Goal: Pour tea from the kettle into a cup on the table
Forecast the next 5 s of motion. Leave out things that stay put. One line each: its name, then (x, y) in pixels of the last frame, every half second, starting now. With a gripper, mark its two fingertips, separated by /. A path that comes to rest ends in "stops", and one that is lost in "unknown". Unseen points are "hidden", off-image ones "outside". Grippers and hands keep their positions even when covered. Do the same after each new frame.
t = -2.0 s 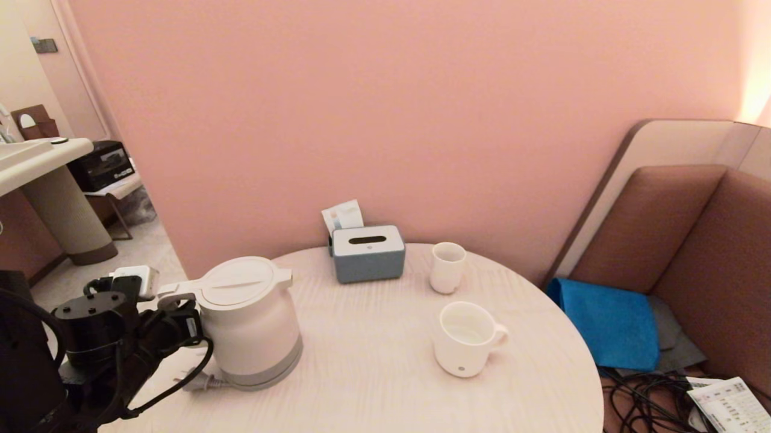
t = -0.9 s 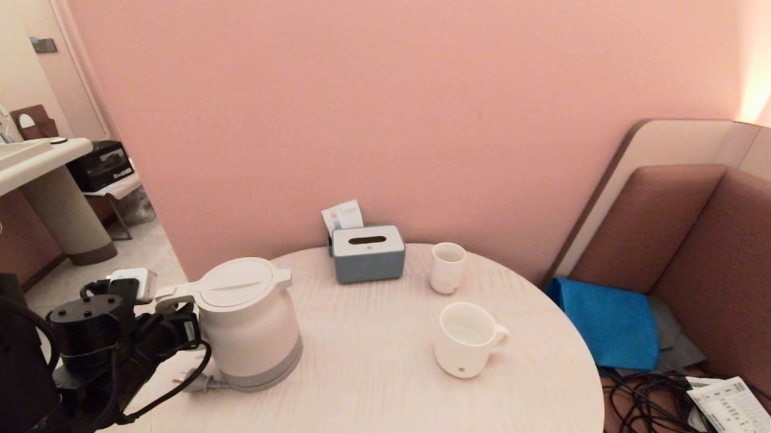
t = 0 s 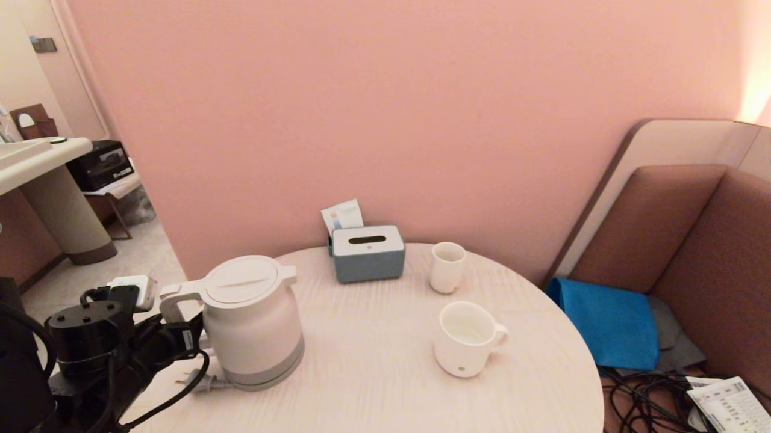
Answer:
robot's left gripper: (165, 311)/(208, 307) (154, 320)/(209, 314) (139, 330)/(202, 322) (124, 330)/(193, 322) (105, 334)/(181, 326) (45, 406)/(137, 398) outside outside outside outside outside

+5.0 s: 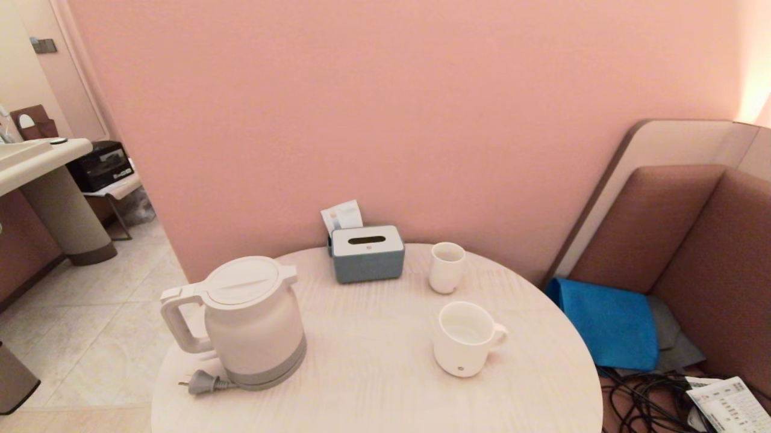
robot's right gripper: outside outside outside outside outside outside outside outside outside outside (658, 337)/(660, 337)

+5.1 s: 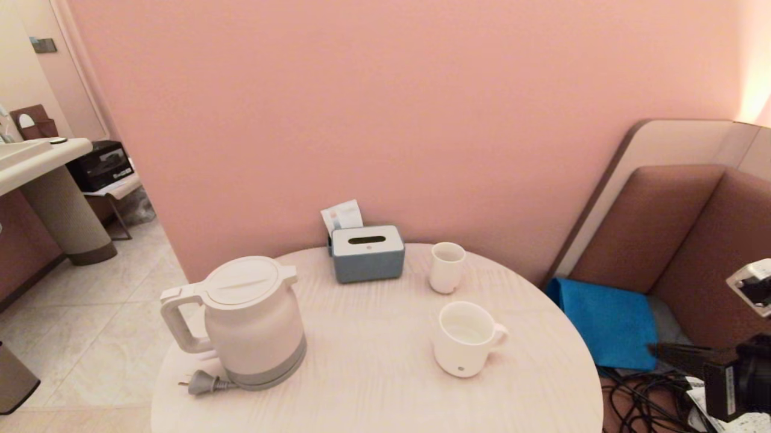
robot's right gripper: (649, 339)/(650, 339) (594, 353)/(595, 353) (564, 364)/(566, 364) (534, 357)/(536, 356) (527, 364)/(534, 360) (510, 349)/(540, 339) (508, 349)/(548, 339) (498, 349)/(544, 341) (496, 341)/(543, 334) (495, 332)/(541, 327) (491, 325)/(538, 322)

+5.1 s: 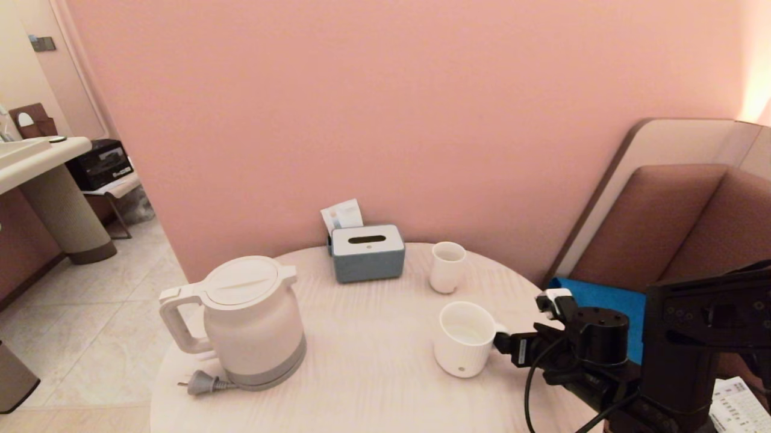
white mug with handle: (466, 339) (466, 338) (466, 337) (466, 337) (466, 337) (466, 337) (473, 337) (482, 331) (492, 323) (512, 298) (529, 262)
robot's right gripper: (491, 323)/(537, 320) (488, 317)/(534, 314) (488, 318)/(534, 315) (488, 317)/(534, 314) (488, 317)/(534, 314) (488, 318)/(534, 315) (496, 317)/(526, 315) (510, 316)/(513, 316) (516, 308)/(519, 308) (538, 284)/(541, 284) (559, 250)/(563, 250)

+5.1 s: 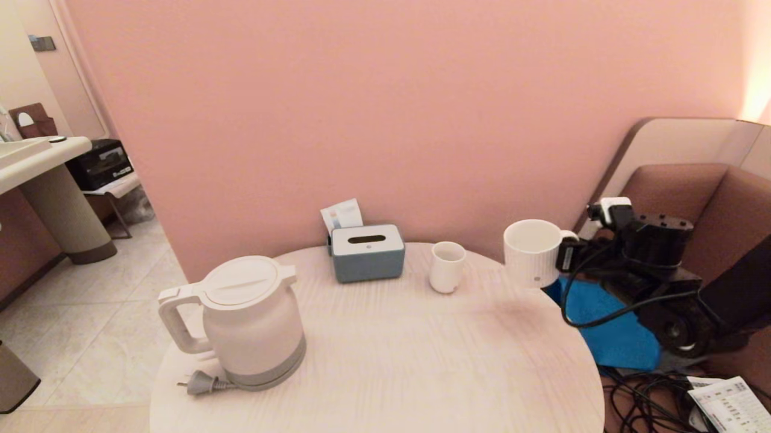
white mug with handle: (534, 253) (523, 244) (513, 236) (505, 232) (496, 236) (490, 236) (489, 233) (487, 229) (486, 229) (484, 225) (480, 223)
robot's right gripper: (566, 233)/(570, 233) (569, 203)/(573, 202) (553, 203)/(557, 203) (533, 205)/(537, 204) (521, 209)/(524, 208) (516, 206)/(519, 205) (514, 201)/(517, 199) (508, 194)/(511, 191) (508, 191)/(511, 189) (501, 187)/(504, 185) (493, 184)/(495, 182)

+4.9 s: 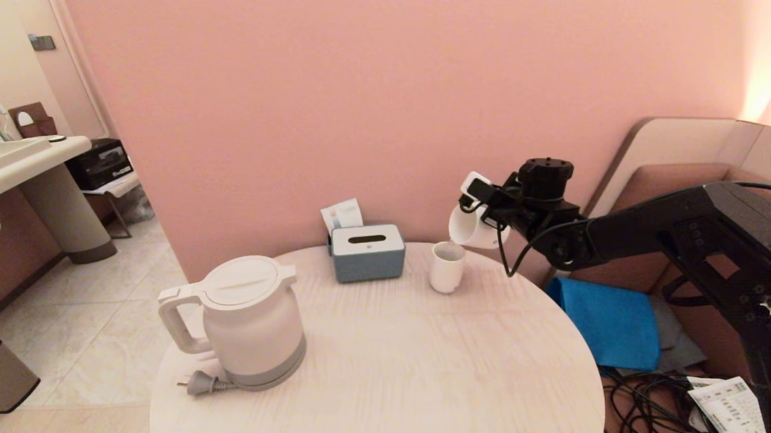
white mug with handle: (479, 224) (480, 221) (478, 220) (477, 217) (476, 213) (474, 212) (474, 213) (472, 210) (466, 201) (472, 193) (483, 200)
robot's right gripper: (494, 185)/(496, 182) (491, 180)/(493, 178) (486, 181)/(487, 178) (479, 179)/(479, 176) (472, 173)/(473, 170) (471, 172)/(472, 169) (479, 173)/(480, 170) (489, 174)/(491, 171) (494, 171)/(497, 169) (506, 176)/(509, 176) (520, 194)/(524, 195)

